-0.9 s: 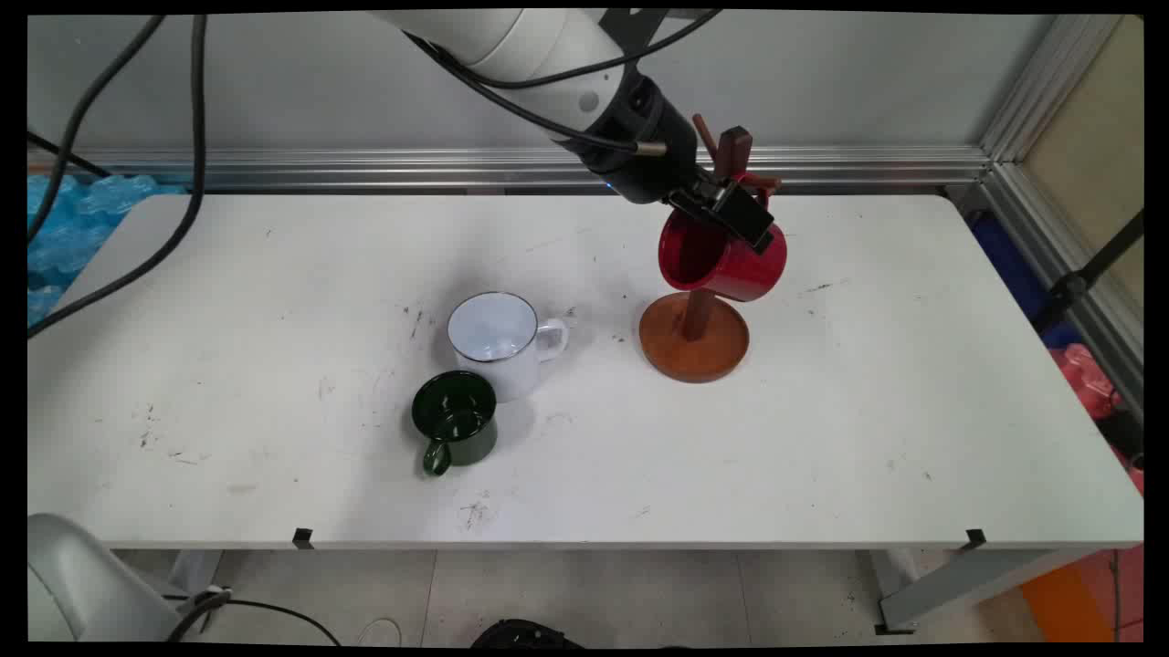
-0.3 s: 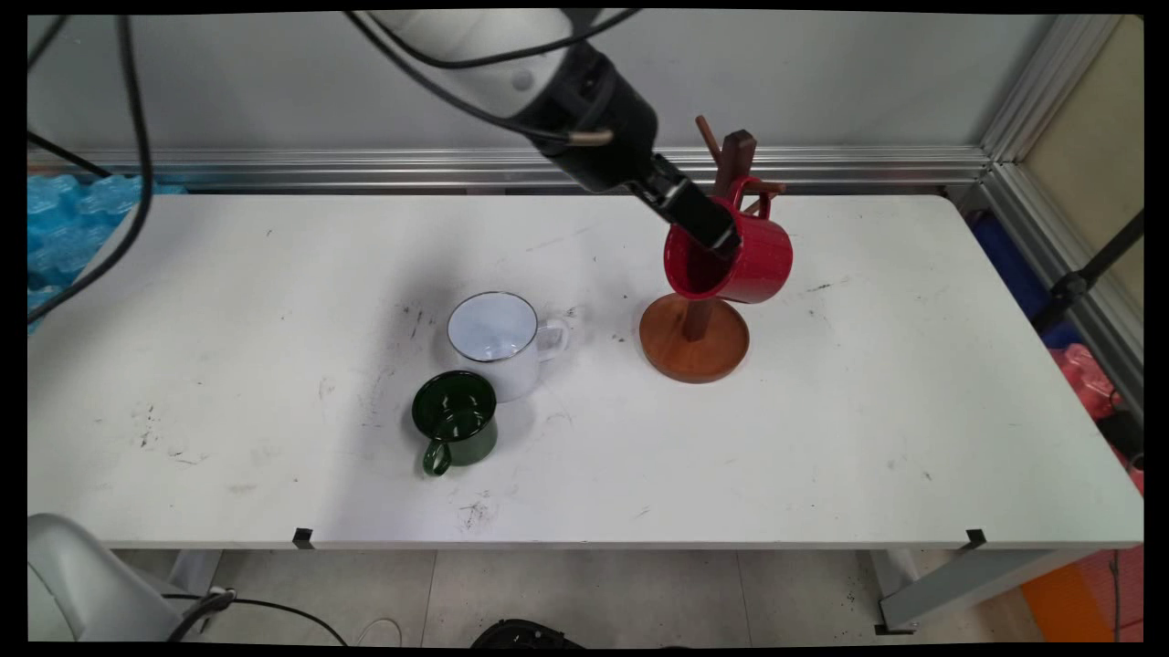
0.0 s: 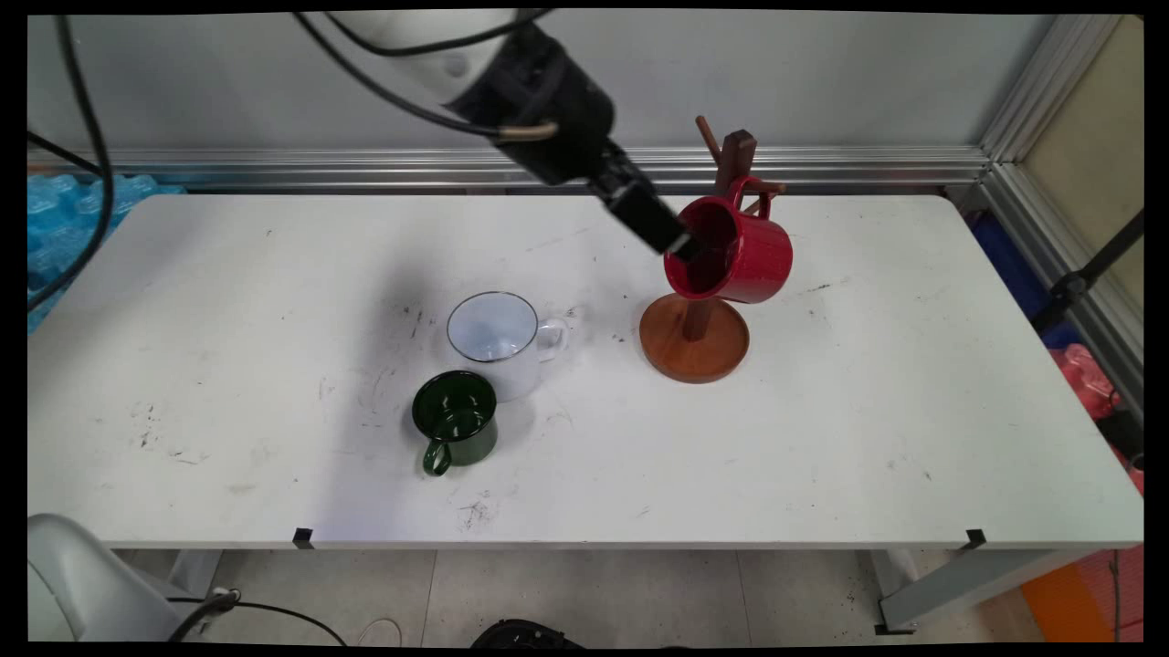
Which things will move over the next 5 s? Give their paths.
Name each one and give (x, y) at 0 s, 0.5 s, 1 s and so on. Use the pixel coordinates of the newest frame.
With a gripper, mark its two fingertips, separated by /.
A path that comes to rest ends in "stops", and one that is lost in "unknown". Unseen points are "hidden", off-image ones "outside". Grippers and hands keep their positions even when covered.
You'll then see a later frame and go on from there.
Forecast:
black robot gripper: (690, 252)/(667, 208) (608, 261)/(589, 197) (534, 269)/(531, 197) (575, 252)/(560, 187) (676, 248)/(648, 202) (739, 257)/(704, 222) (773, 273)/(728, 240) (795, 284)/(739, 246) (784, 280)/(757, 261) (779, 274)/(761, 261) (775, 268)/(763, 258)

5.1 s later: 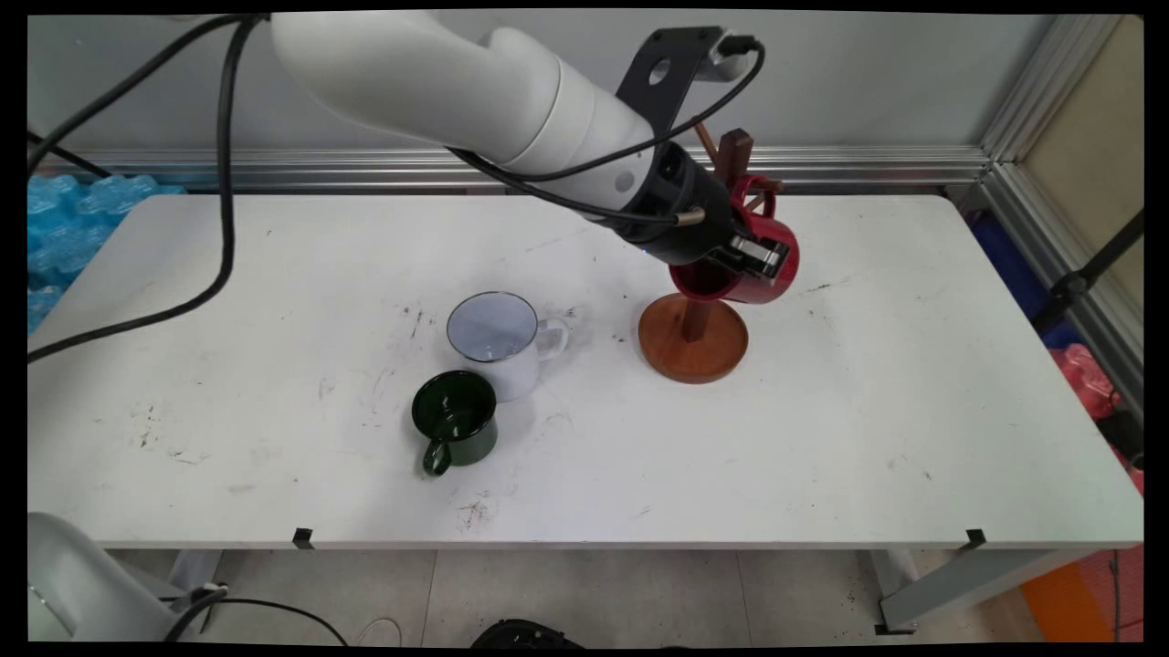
red mug: (736, 248) (765, 244) (777, 263) (709, 266) (607, 230) (505, 194) (463, 186) (459, 204) (458, 231) (464, 242) (469, 253)
black robot gripper: (774, 266)/(763, 257) (807, 268)/(794, 259) (819, 289)/(807, 280) (739, 304)/(730, 293) (622, 268)/(618, 257) (505, 231)/(505, 220) (452, 219)/(456, 209) (443, 234)/(447, 224) (440, 258)/(443, 247) (446, 267)/(449, 256) (452, 276)/(454, 265)

